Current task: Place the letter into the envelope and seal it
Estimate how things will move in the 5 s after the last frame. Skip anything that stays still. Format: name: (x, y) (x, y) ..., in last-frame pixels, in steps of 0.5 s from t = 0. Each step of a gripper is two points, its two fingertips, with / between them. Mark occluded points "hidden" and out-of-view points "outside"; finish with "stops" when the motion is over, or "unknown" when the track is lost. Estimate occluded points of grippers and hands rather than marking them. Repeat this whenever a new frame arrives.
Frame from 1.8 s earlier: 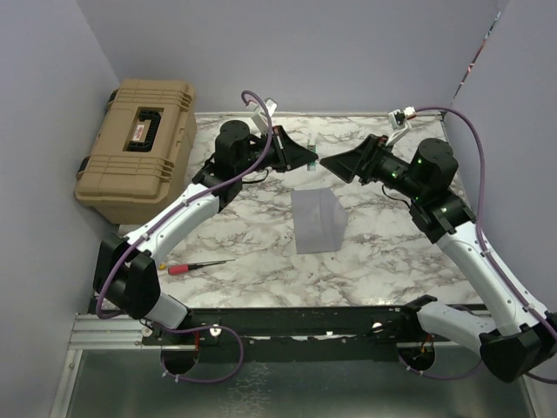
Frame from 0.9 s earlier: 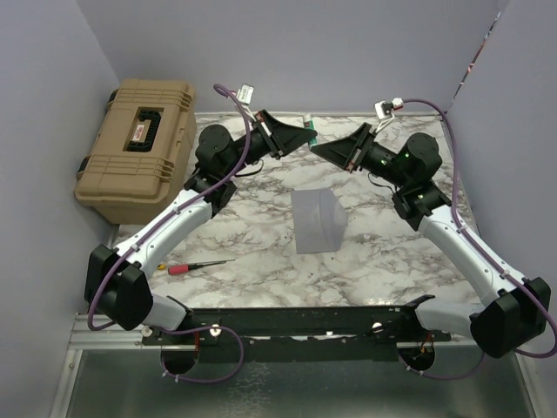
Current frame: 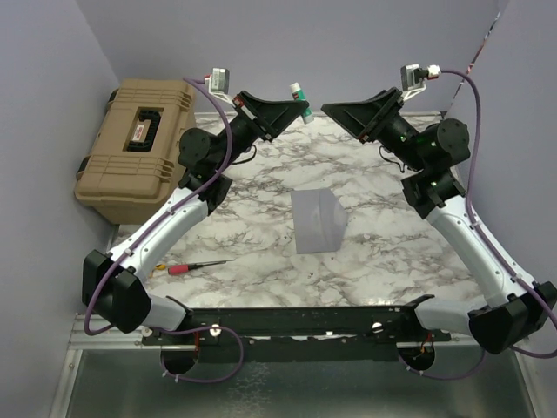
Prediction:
green and white glue stick: (302, 103) (299, 99) (298, 99) (297, 102) (295, 107) (294, 111) (294, 111) (294, 110) (296, 112) (300, 123) (293, 135)
robot's left gripper: (306, 101)/(306, 101) (304, 97)/(304, 97) (304, 98)/(304, 98) (303, 103)/(303, 103) (304, 114)/(304, 114) (298, 107)/(298, 107) (298, 109)/(298, 109) (298, 108)/(298, 108) (298, 108)/(298, 108) (304, 121)/(304, 121) (293, 140)/(293, 141)
robot's right gripper: (323, 105)/(322, 106) (300, 116)/(308, 111) (301, 111)/(302, 110) (303, 117)/(303, 118) (316, 116)/(307, 129) (309, 125)/(324, 112) (292, 139)/(307, 118) (299, 121)/(303, 117) (297, 125)/(300, 122) (303, 139)/(304, 139) (311, 156)/(314, 152)

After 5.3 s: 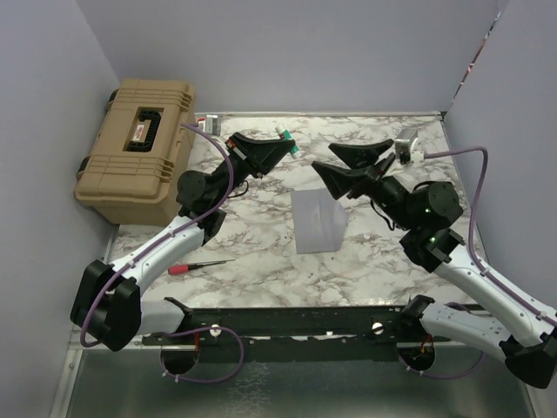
green and white glue stick: (288, 141) (291, 142) (290, 143) (288, 144) (286, 145) (282, 145) (278, 145) stops
robot's left gripper: (293, 140)/(293, 140) (295, 141)/(295, 140) (293, 142)/(293, 142) (292, 143)/(292, 143) (291, 143)/(291, 143) (290, 144)/(290, 144) (284, 147)/(283, 147) (282, 145)/(282, 146) stops
robot's right gripper: (314, 160)/(329, 144) (296, 167)/(313, 147) (294, 155)/(302, 146) (288, 153)/(302, 139) (289, 159)/(298, 148) (290, 154)/(293, 152) (288, 161)/(289, 161) (298, 159)/(296, 162) (285, 161)/(295, 146) (284, 153)/(287, 148) (290, 153)/(290, 153)

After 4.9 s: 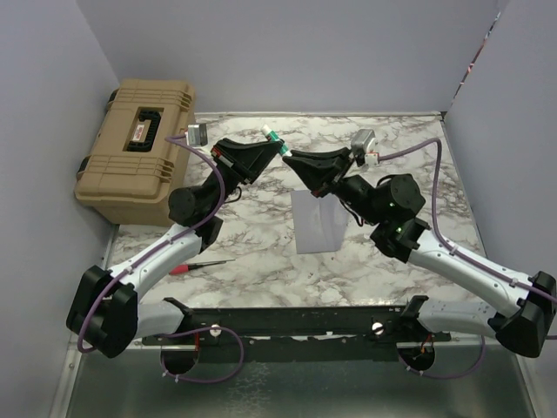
green and white glue stick: (277, 142) (277, 149) (275, 150) (269, 144) (266, 143) (265, 144) (265, 143) (270, 149) (276, 153) (271, 154) (270, 154)
robot's left gripper: (281, 140)/(280, 140) (282, 149)/(282, 149) (280, 149)/(280, 150) (275, 142)/(274, 143) (271, 141)/(271, 141) (270, 142)/(270, 142) (270, 143)/(270, 143) (275, 150)/(275, 150) (281, 154)/(281, 155) (277, 156)/(276, 156) (275, 156)/(275, 156)
robot's right gripper: (289, 152)/(289, 151) (303, 156)/(303, 156) (313, 143)/(315, 137) (277, 167)/(294, 144) (273, 158)/(279, 150) (271, 161)/(284, 145) (275, 154)/(278, 151) (289, 158)/(291, 157) (321, 141)/(323, 141) (283, 175)/(300, 151) (276, 173)/(288, 153)

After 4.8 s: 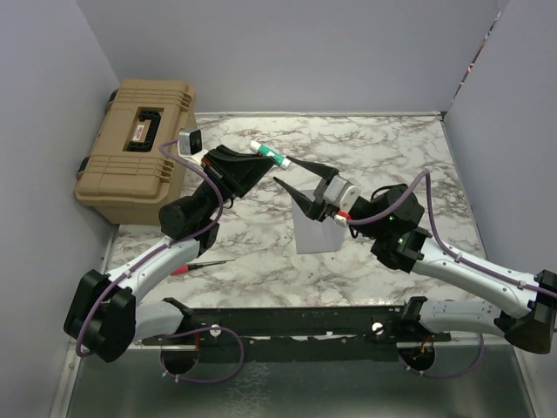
robot's right gripper: (274, 176)/(285, 157) (280, 173)/(292, 152) (276, 172)/(285, 157) (275, 163)/(279, 156) (268, 166)/(271, 160) (274, 158)/(278, 152) (274, 155)/(278, 150) (272, 169)/(288, 147) (272, 176)/(284, 159) (277, 171)/(287, 157) (275, 171)/(288, 153)

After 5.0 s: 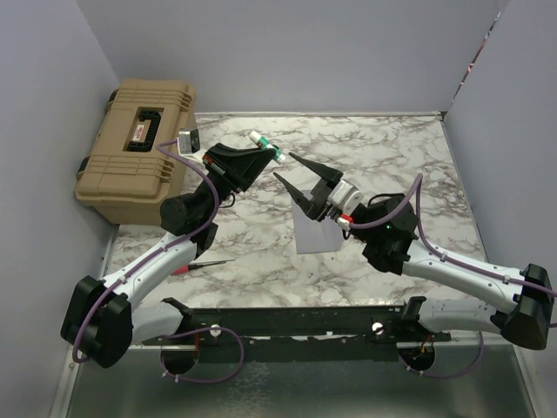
green and white glue stick: (267, 147) (266, 147) (264, 146) (273, 155) (274, 158) (268, 156) (270, 151) (271, 150) (269, 148) (272, 146) (284, 148)
robot's left gripper: (275, 148)/(275, 148) (275, 148)/(275, 148) (273, 148)/(273, 149) (278, 158)/(277, 158) (284, 161)/(284, 161) (273, 157)/(273, 158) (278, 153)/(278, 153) (279, 153)/(278, 153) (278, 151)/(277, 151) (276, 148)/(276, 148) (283, 151)/(278, 150)
robot's right gripper: (275, 171)/(288, 153) (271, 165)/(280, 153) (272, 159)/(276, 153) (283, 165)/(285, 162) (289, 167)/(291, 164) (280, 172)/(297, 146) (276, 180)/(291, 149) (271, 169)/(279, 153) (273, 160)/(283, 145) (274, 154)/(278, 147) (295, 157)/(300, 150)

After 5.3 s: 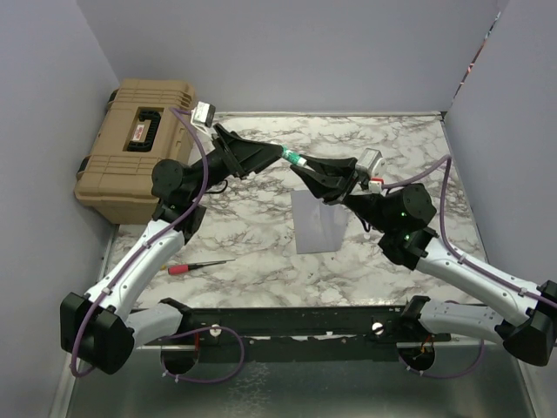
green and white glue stick: (289, 154) (289, 157) (287, 163) stops
robot's left gripper: (285, 149)/(282, 147) (290, 163)/(286, 157) (285, 164)/(279, 157) (283, 165)/(279, 160) (281, 163)/(279, 161) (280, 162)/(279, 160) (278, 160)/(277, 158) (278, 161)/(277, 158) (277, 160)/(276, 158) (277, 160)/(276, 158) (279, 162)/(273, 154)
robot's right gripper: (294, 161)/(299, 155) (296, 163)/(300, 157) (295, 168)/(298, 162) (293, 174)/(296, 167) (292, 174)/(295, 167) (283, 176)/(293, 154) (275, 176)/(282, 160) (277, 175)/(283, 159) (273, 168)/(278, 155) (273, 165)/(276, 158) (276, 158)/(280, 152)

